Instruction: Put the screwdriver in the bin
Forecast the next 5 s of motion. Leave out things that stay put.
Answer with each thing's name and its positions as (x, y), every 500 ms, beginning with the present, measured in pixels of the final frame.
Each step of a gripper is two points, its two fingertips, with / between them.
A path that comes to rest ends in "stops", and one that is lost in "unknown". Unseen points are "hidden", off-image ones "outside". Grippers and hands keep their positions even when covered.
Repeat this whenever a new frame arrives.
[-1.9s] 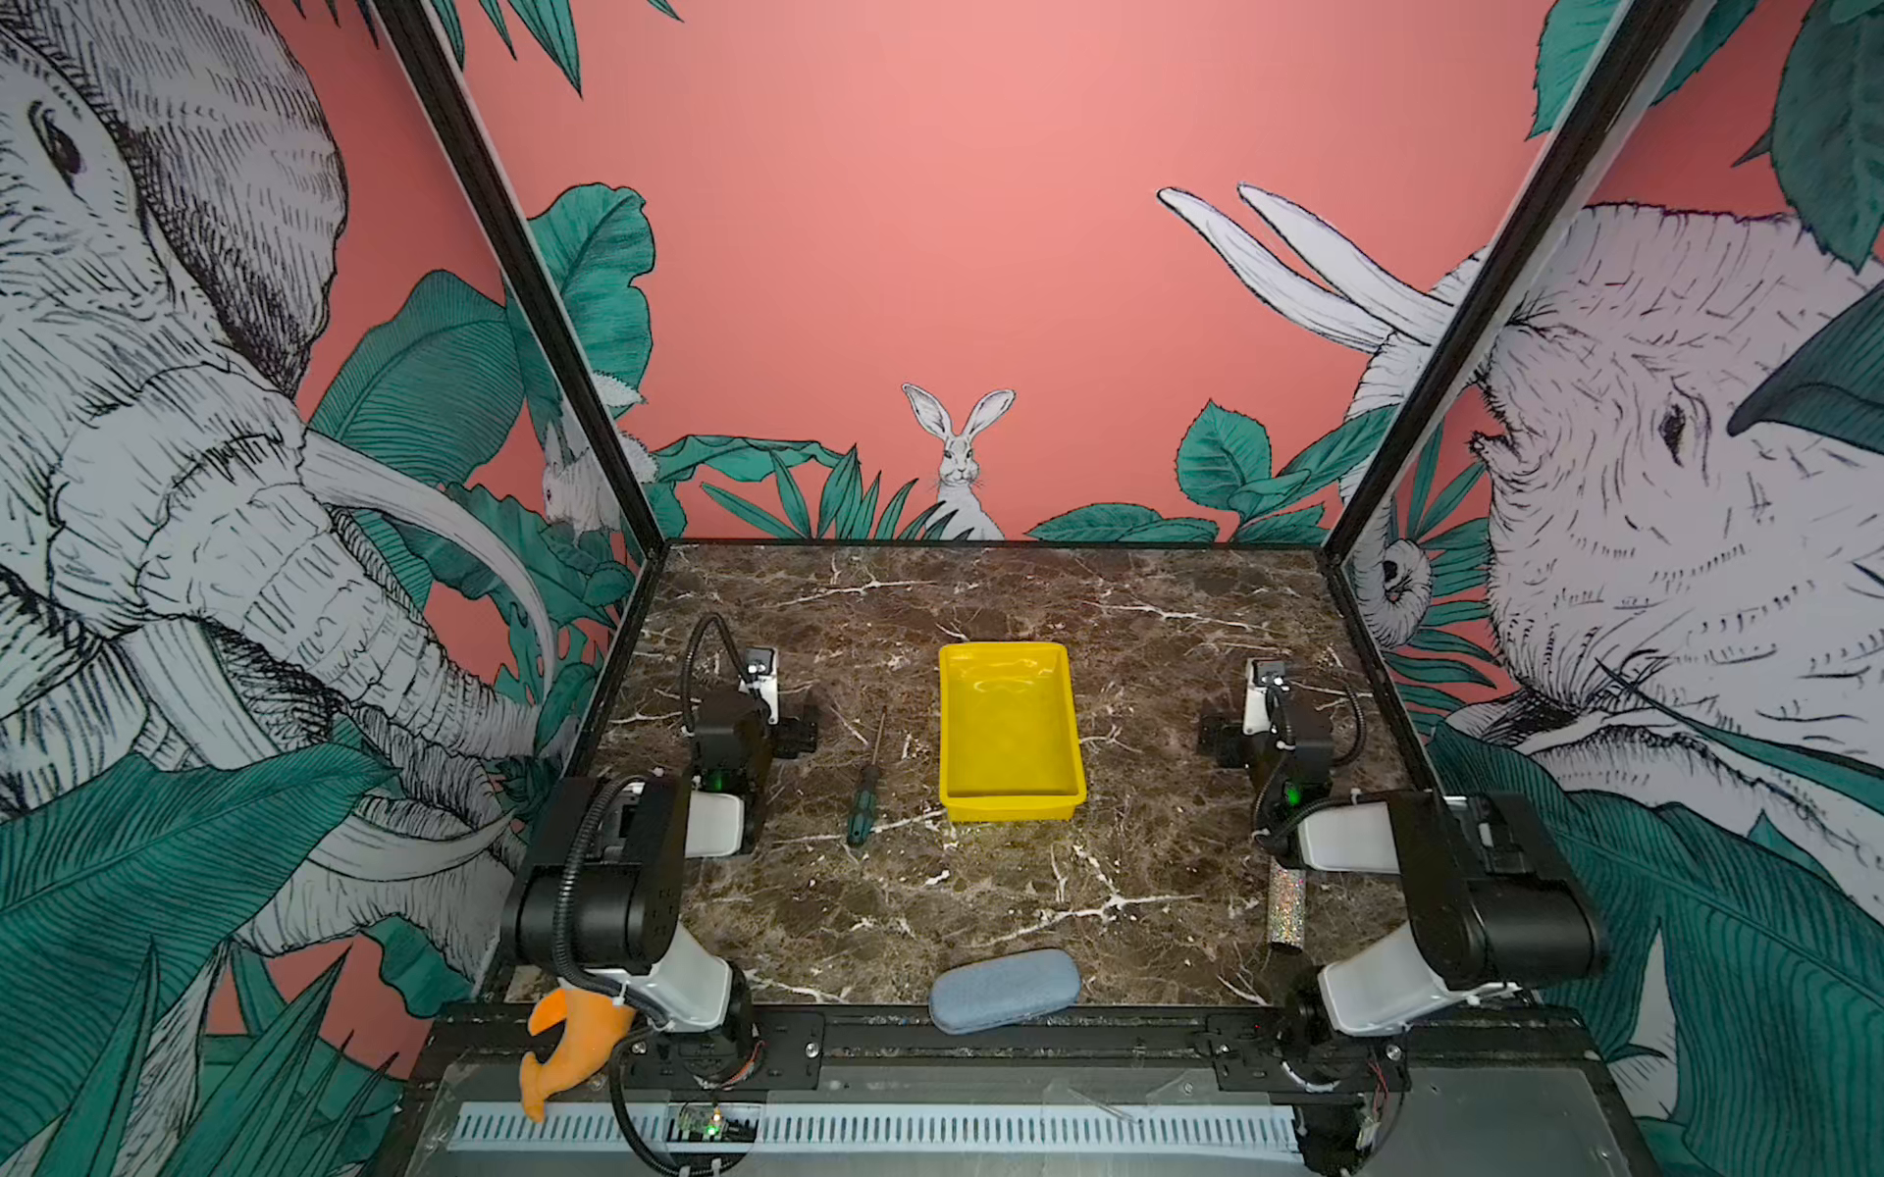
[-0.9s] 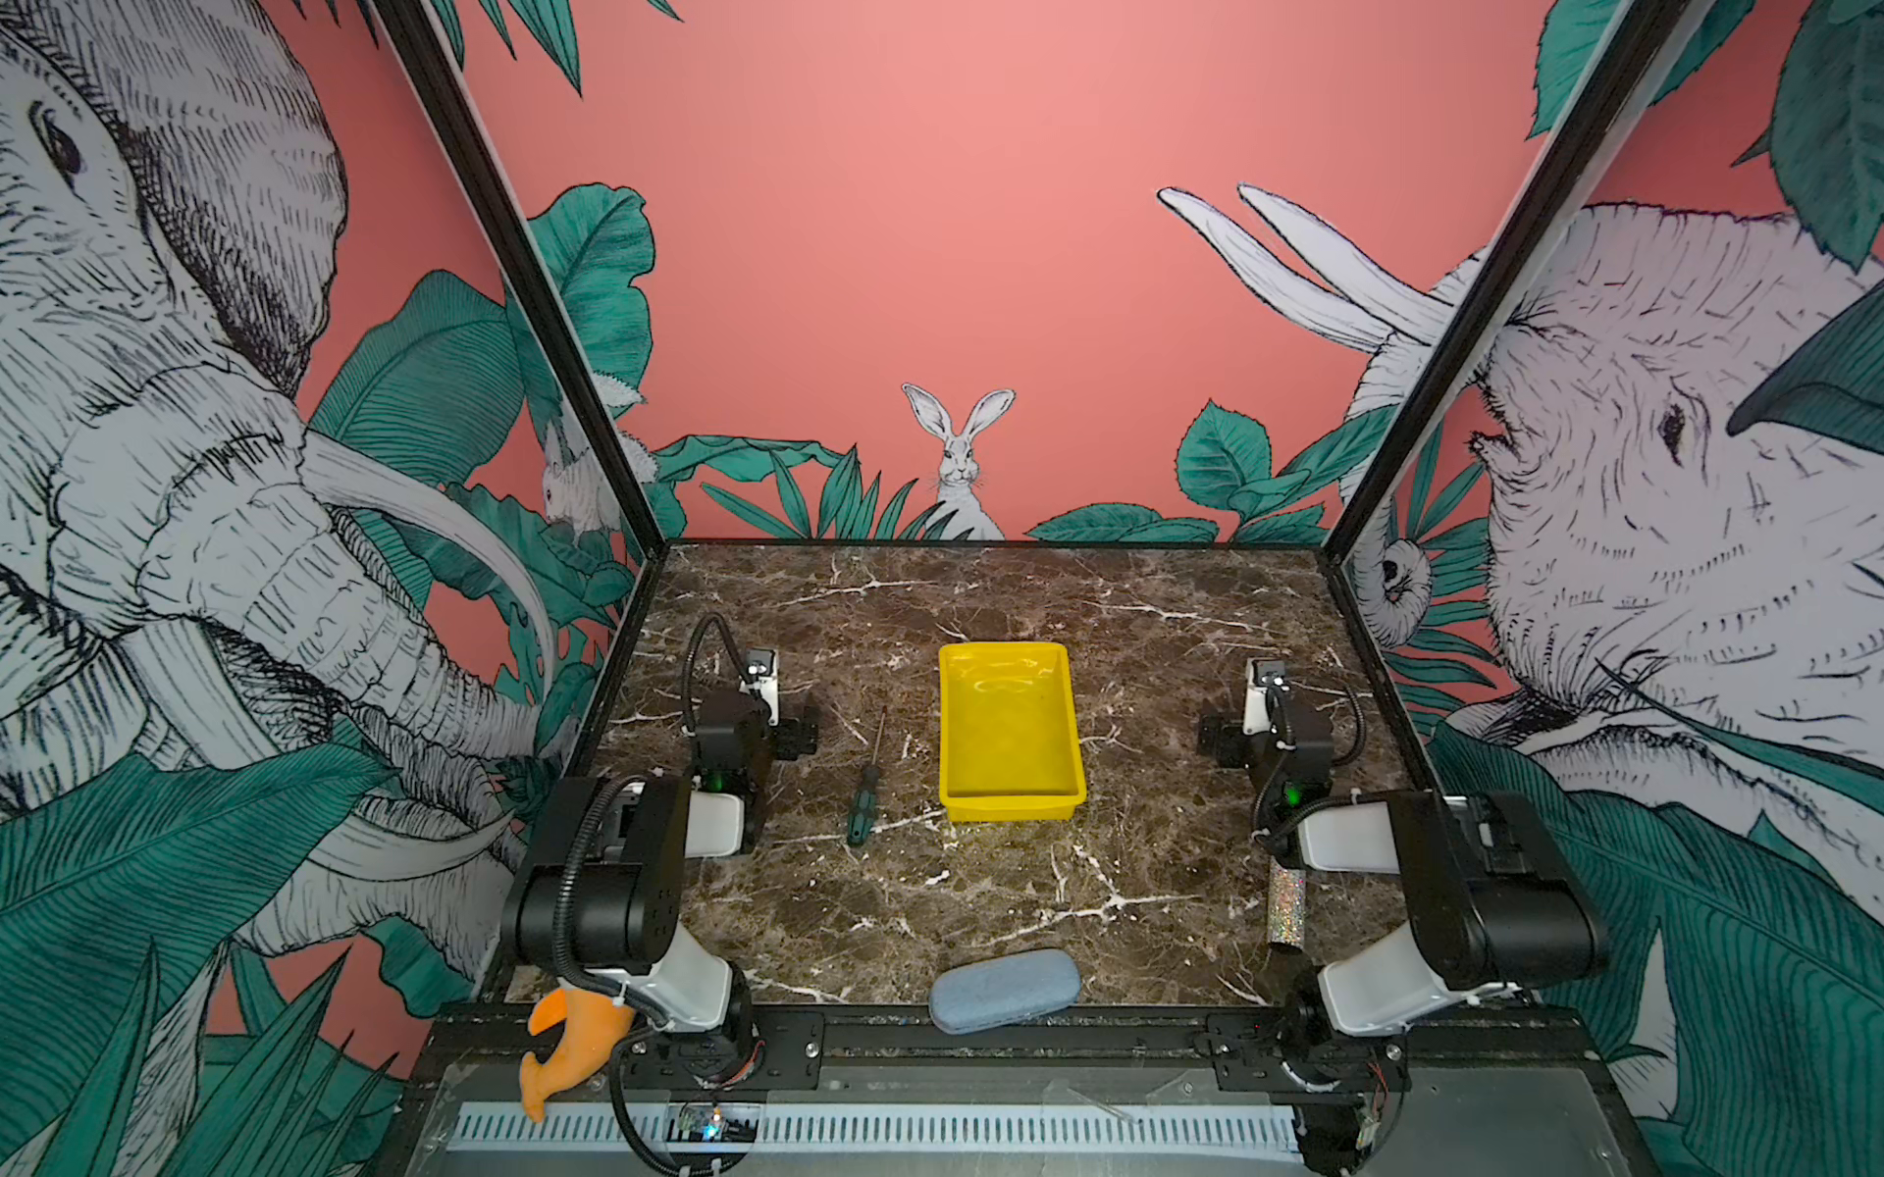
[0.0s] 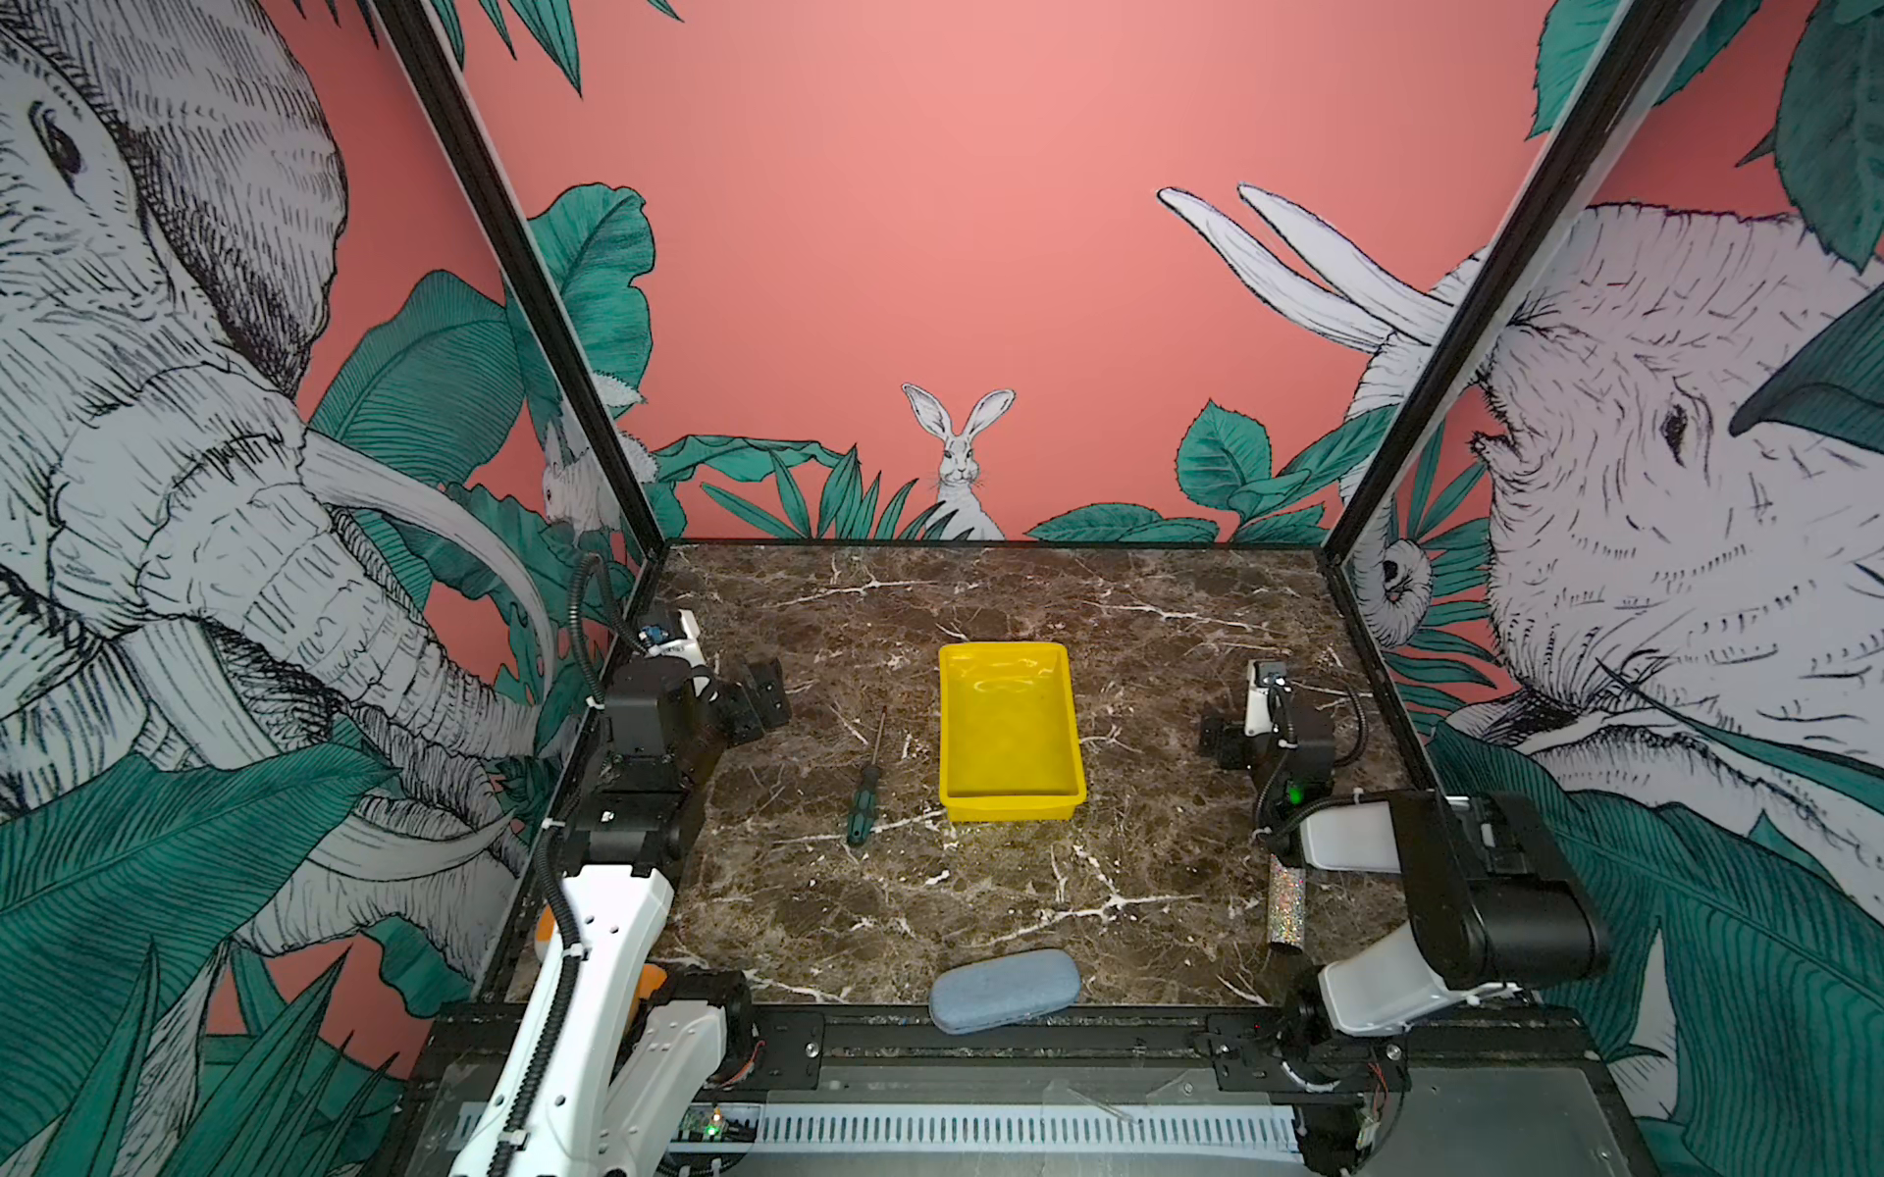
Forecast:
left gripper: (774, 665)/(724, 683) (857, 753)/(813, 747) (877, 797)/(833, 794) (885, 803)/(841, 800) (889, 806)/(844, 803) (889, 814)/(842, 812) (883, 805)/(846, 802) (877, 799)/(849, 796) stops
right gripper: (1210, 718)/(1251, 718) (1248, 662)/(1295, 668) (1233, 727)/(1277, 733) (1225, 754)/(1269, 759) stops

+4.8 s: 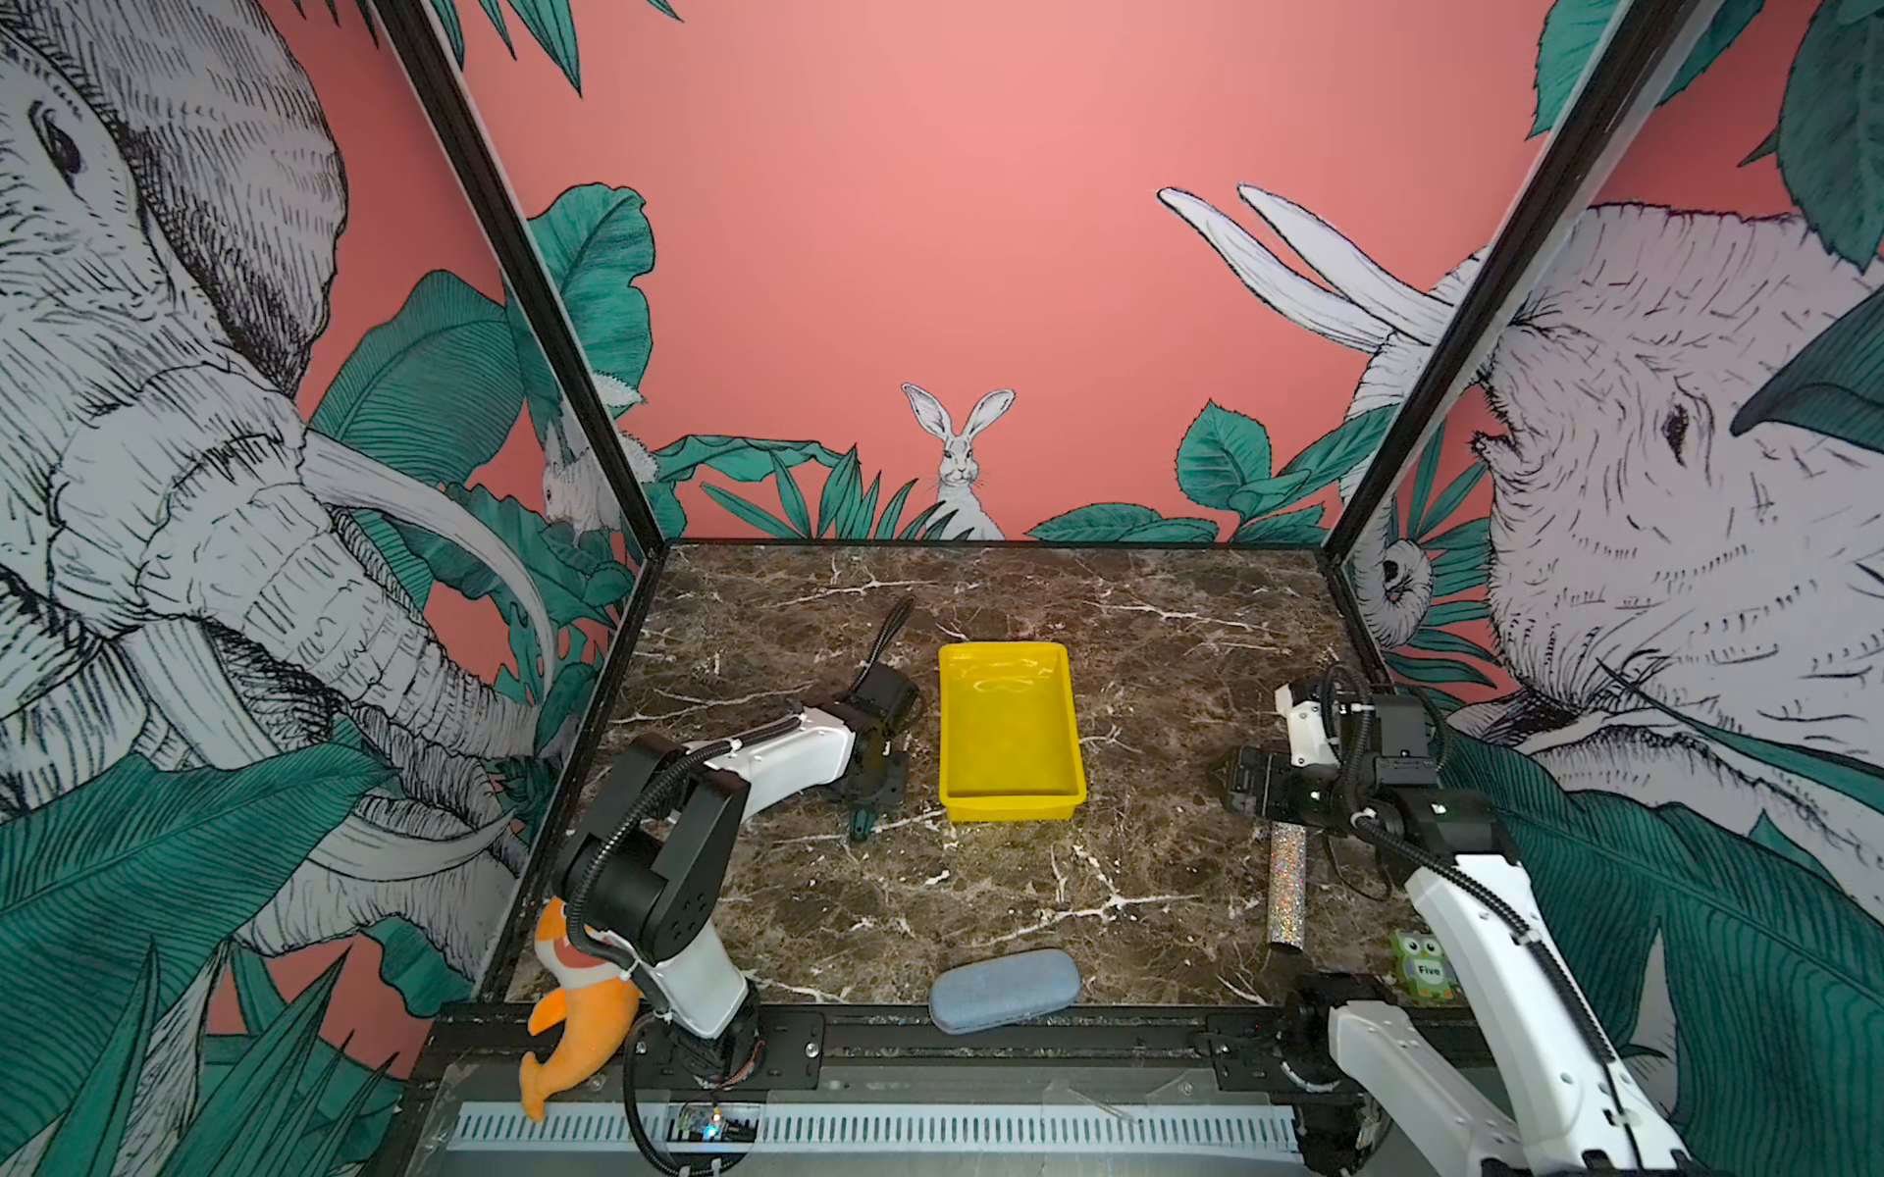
green-handled screwdriver: (871, 783) (870, 763) (890, 741) (981, 721) (1008, 744) stops
left gripper: (877, 800)/(857, 797) (876, 784)/(853, 781) (894, 764)/(871, 760) (980, 744)/(960, 735) (1005, 768)/(987, 756) (1010, 768)/(993, 756) (1022, 757)/(999, 744) (1036, 739)/(1005, 723) (1030, 719)/(992, 702) (950, 723)/(910, 711) (886, 724)/(844, 716)

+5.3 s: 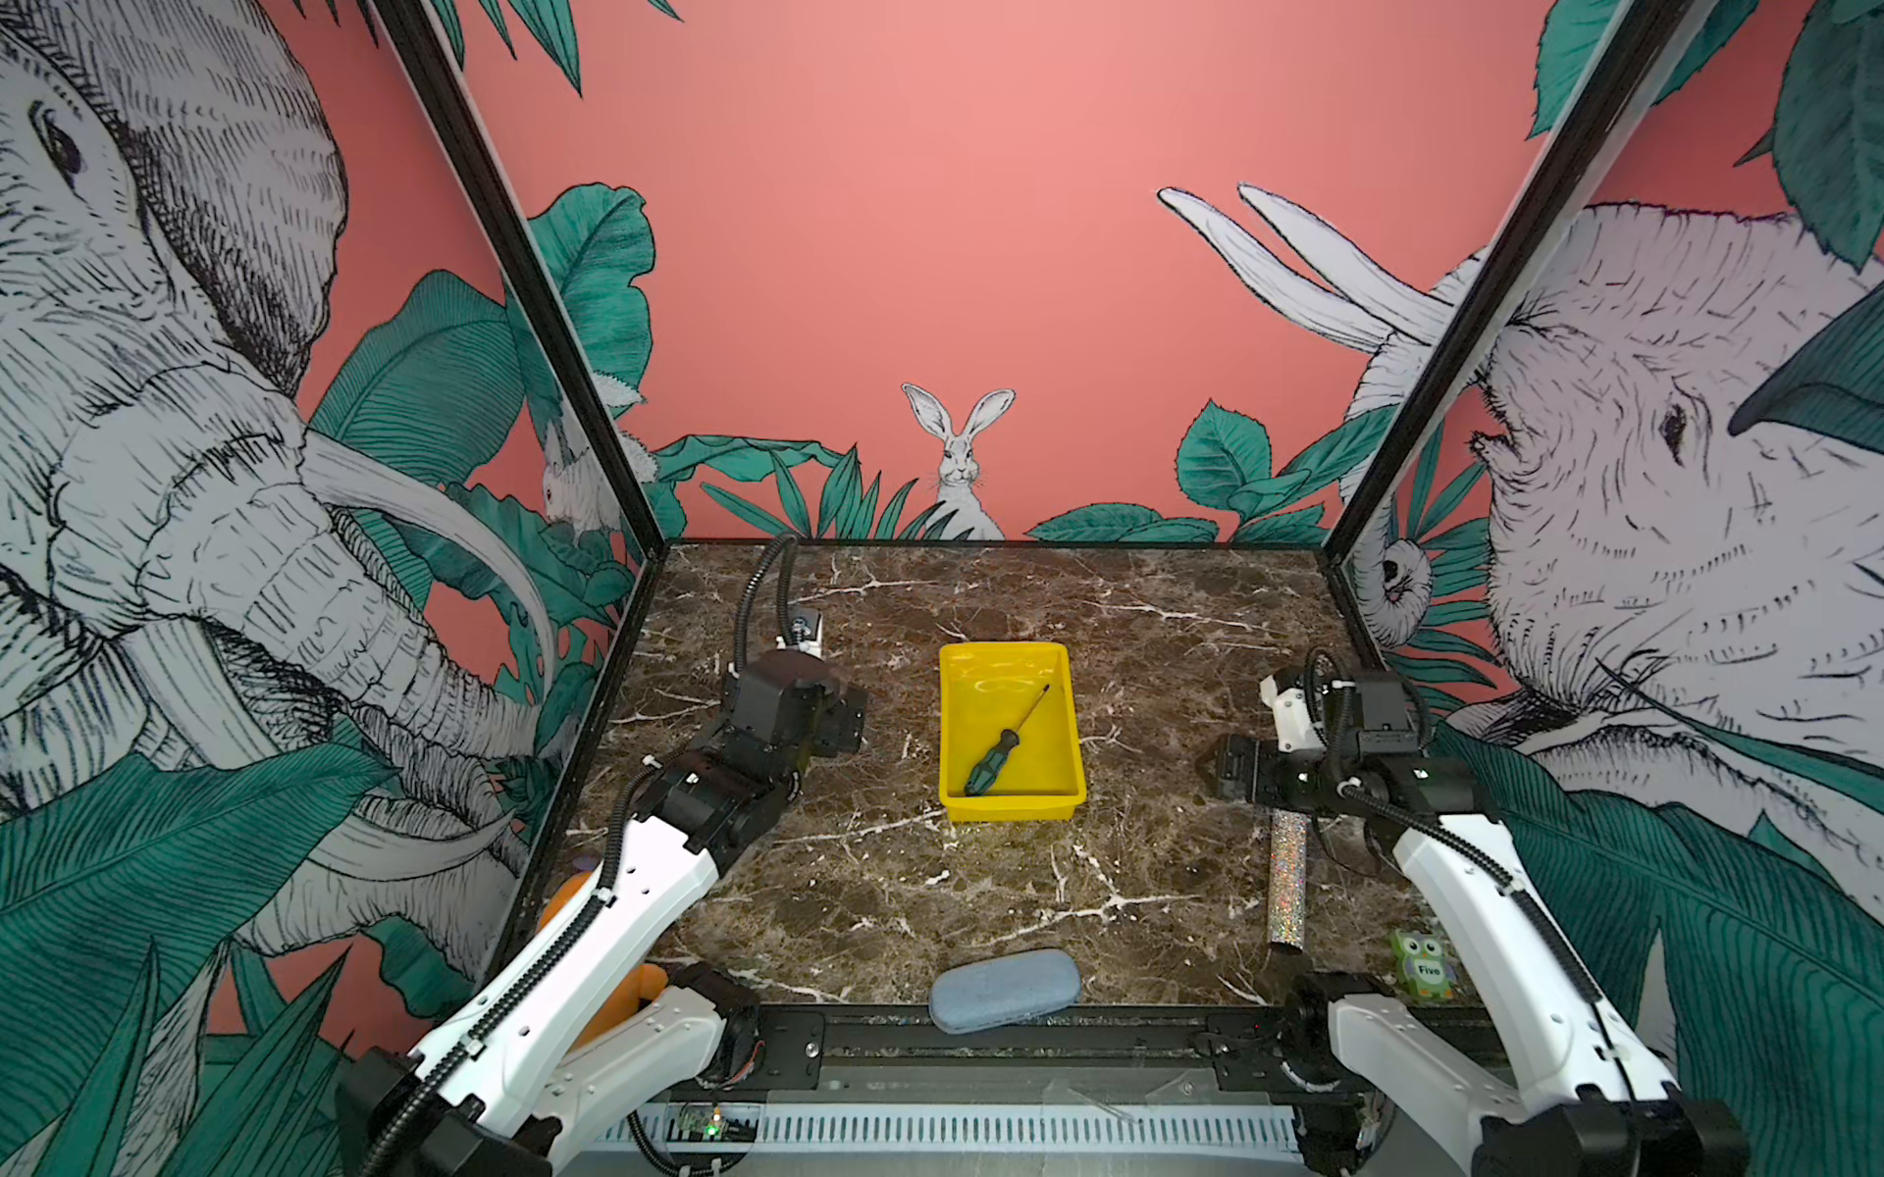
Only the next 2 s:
left gripper: (859, 715)/(815, 709) (801, 686)/(754, 686) (795, 700)/(751, 700) stops
right gripper: (1225, 744)/(1269, 750) (1248, 689)/(1295, 691) (1228, 727)/(1269, 727) (1219, 727)/(1260, 727) (1207, 712)/(1248, 712)

